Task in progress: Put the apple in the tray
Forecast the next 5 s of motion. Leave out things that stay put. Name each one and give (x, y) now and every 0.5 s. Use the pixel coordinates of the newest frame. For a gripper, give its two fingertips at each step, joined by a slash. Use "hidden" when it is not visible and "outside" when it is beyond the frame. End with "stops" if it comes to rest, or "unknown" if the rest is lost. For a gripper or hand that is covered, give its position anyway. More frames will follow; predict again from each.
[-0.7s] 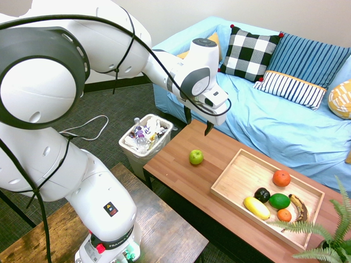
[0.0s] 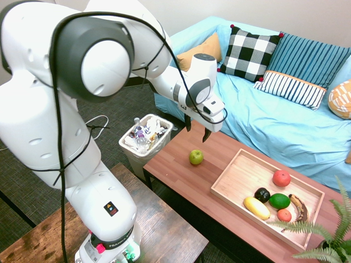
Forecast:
green apple: (196, 157) (196, 157) (196, 157) (196, 157) (196, 157) (201, 151) (222, 159) (243, 167) (246, 170) (244, 173) (242, 175)
robot gripper: (189, 131)/(203, 142) (188, 139)/(202, 150) (188, 147)/(201, 157) (188, 153)/(200, 163) (189, 155)/(200, 164) (195, 149)/(205, 158) (215, 157)/(225, 167) (237, 165)/(245, 176) (239, 168)/(248, 180) (237, 170)/(246, 182) (235, 171)/(245, 184)

